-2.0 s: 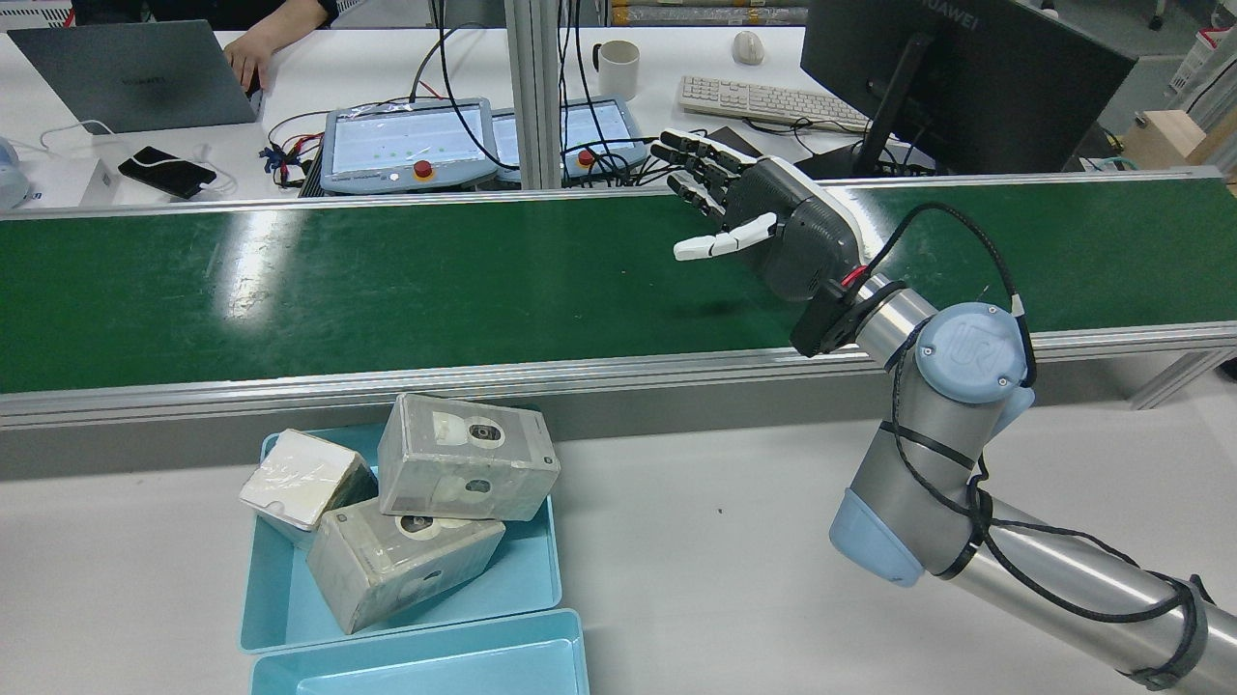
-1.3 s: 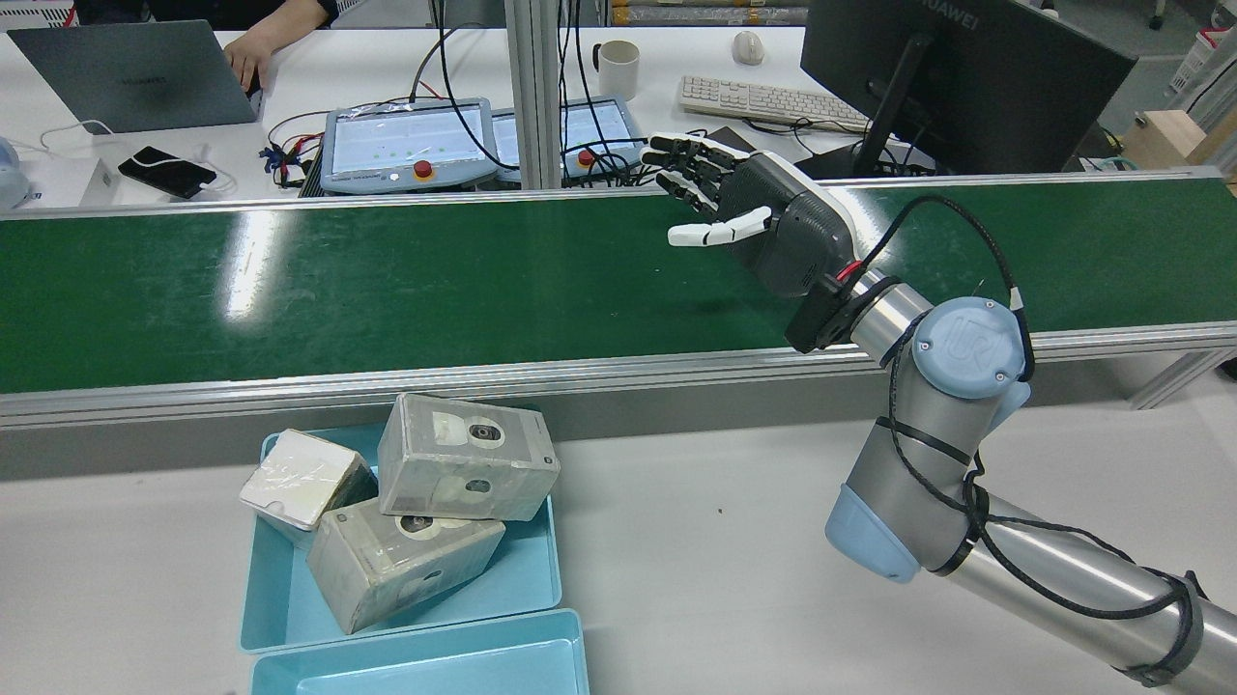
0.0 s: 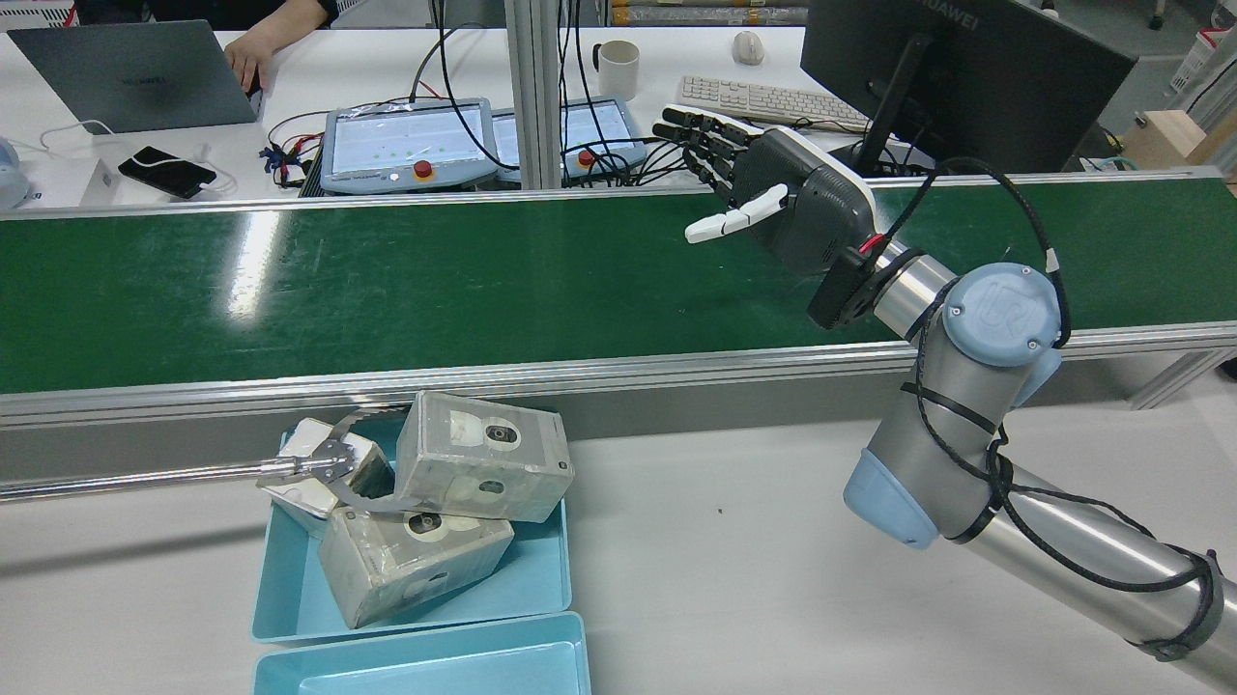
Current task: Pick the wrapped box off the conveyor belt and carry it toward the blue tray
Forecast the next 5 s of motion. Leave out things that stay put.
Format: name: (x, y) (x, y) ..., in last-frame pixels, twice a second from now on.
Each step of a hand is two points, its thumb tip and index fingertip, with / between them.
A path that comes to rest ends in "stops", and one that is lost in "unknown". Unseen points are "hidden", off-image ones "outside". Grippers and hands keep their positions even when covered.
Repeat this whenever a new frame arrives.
tall white wrapped box: hidden hidden hidden hidden (1, 268) (4, 257) (13, 247) (27, 242) (47, 240) (69, 238) (92, 236)
large white wrapped box: (481, 458) (293, 571) hidden hidden hidden hidden hidden hidden hidden hidden hidden
five-fingered robot hand: (688, 236)/(653, 129) (696, 245)/(653, 129) (705, 241)/(653, 135) (705, 234)/(656, 141) (704, 230)/(657, 149) (698, 243)/(646, 160) (696, 247)/(640, 162) (679, 234)/(638, 162) (678, 226)/(642, 160) (672, 234)/(632, 153) (668, 244)/(624, 153)

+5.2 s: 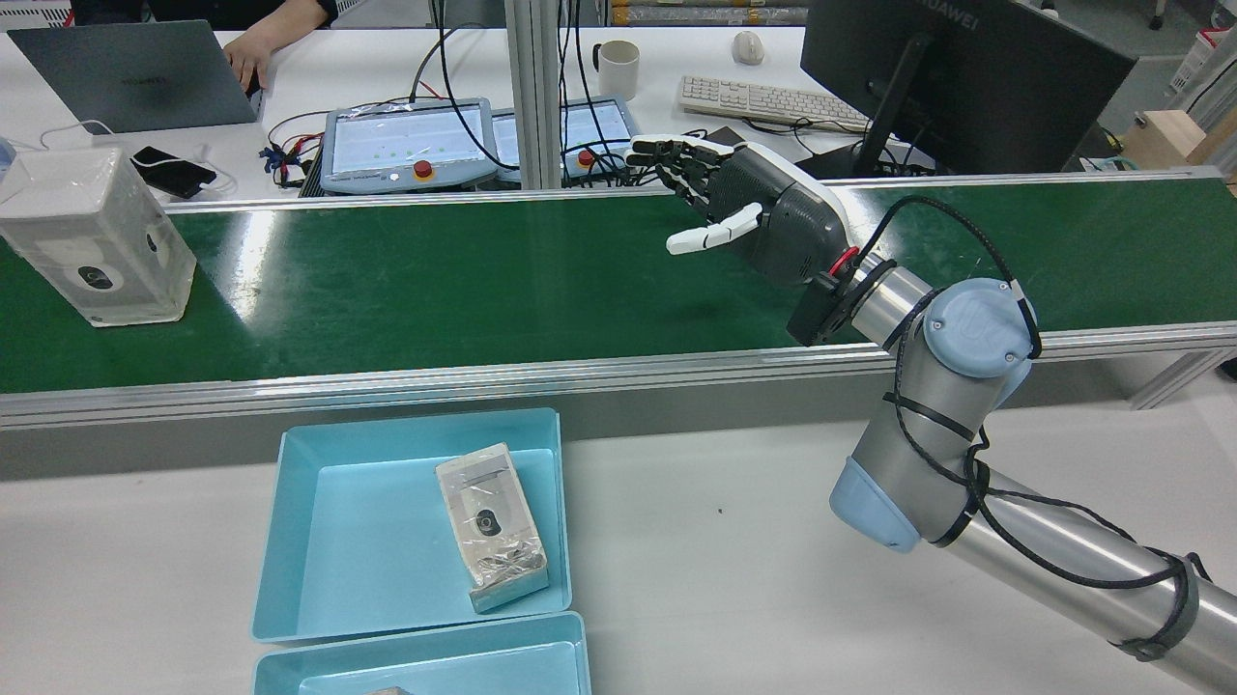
tall white wrapped box: (102, 236) (131, 236) (160, 234) (192, 232) (222, 232) (252, 230) (283, 228) (313, 228) (341, 227) (371, 226) (400, 224)
five-fingered robot hand: (669, 245)/(626, 156) (680, 238)/(644, 154) (688, 228)/(649, 147) (685, 216)/(656, 151) (710, 194)/(669, 159) (701, 200)/(661, 147) (693, 223)/(662, 149) (692, 224)/(669, 151) (698, 226)/(661, 142) (691, 224)/(652, 139) (694, 229)/(650, 141)

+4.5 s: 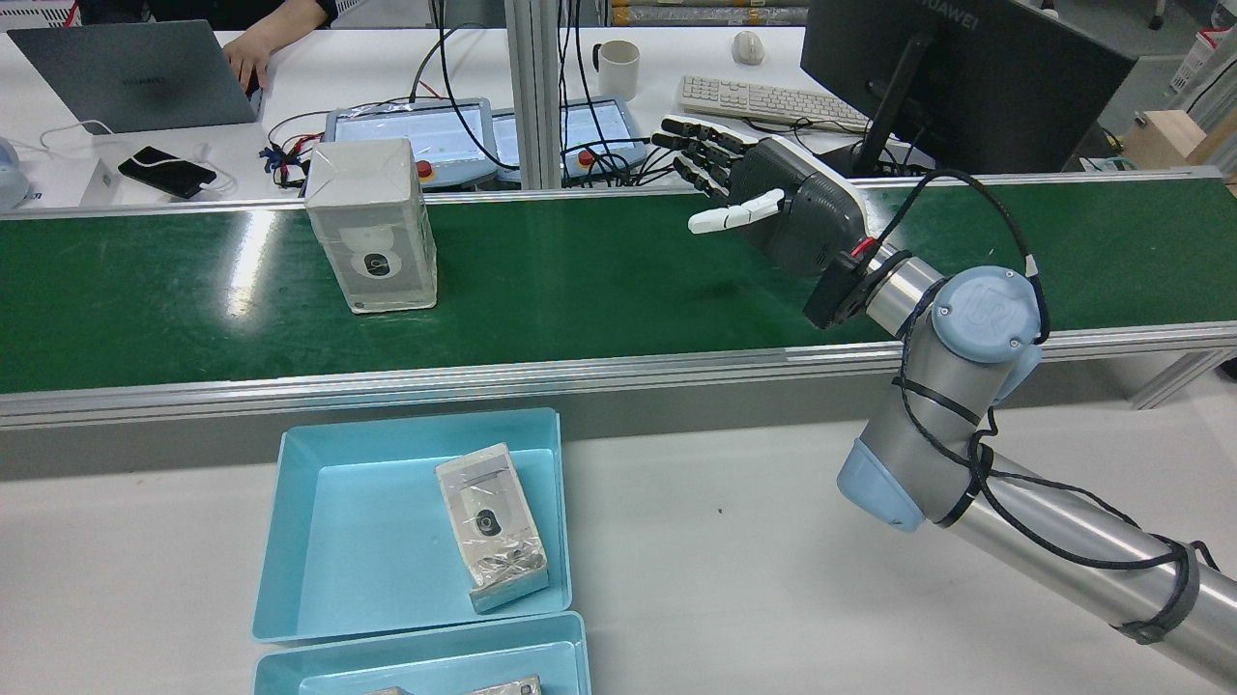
tall white wrapped box: (373, 226) (402, 224) (433, 222) (463, 222) (491, 221) (521, 219) (549, 216) (572, 213) (572, 215) (565, 218) (531, 260)
five-fingered robot hand: (690, 224)/(651, 139) (694, 230)/(649, 141) (688, 234)/(646, 147) (685, 239)/(643, 153) (676, 239)/(637, 160) (651, 236)/(615, 153) (621, 233)/(589, 137) (594, 227)/(568, 120) (586, 231)/(562, 114) (585, 239)/(561, 112) (551, 279)/(532, 147)
human hand: (263, 85)/(244, 91) (263, 85)/(244, 91) (265, 85)/(244, 91) (265, 85)/(244, 91) (265, 85)/(244, 91) (265, 85)/(244, 91) (265, 81)/(244, 87) (266, 73)/(245, 79) (284, 64)/(264, 69) (307, 53)/(288, 59) (308, 52)/(288, 56)

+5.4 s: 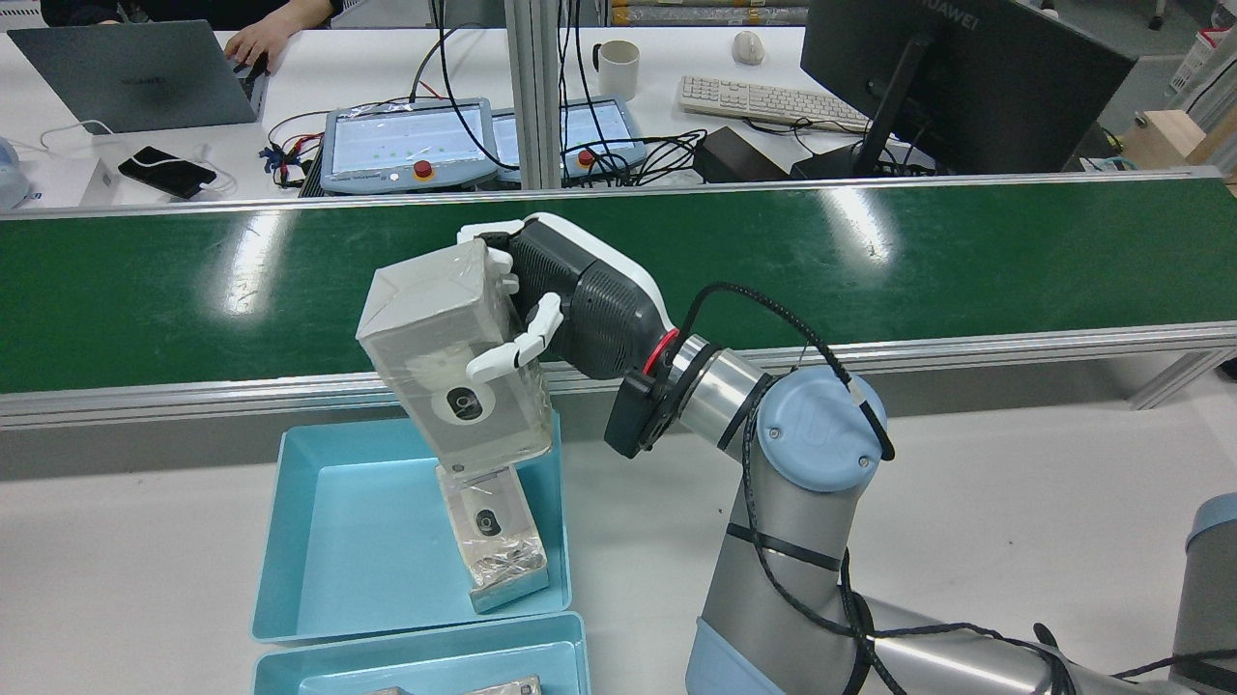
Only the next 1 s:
tall white wrapped box: (456, 359) (365, 479) (309, 552)
five-fingered robot hand: (470, 371)/(460, 239) (404, 423)/(362, 301) (363, 456)/(301, 338)

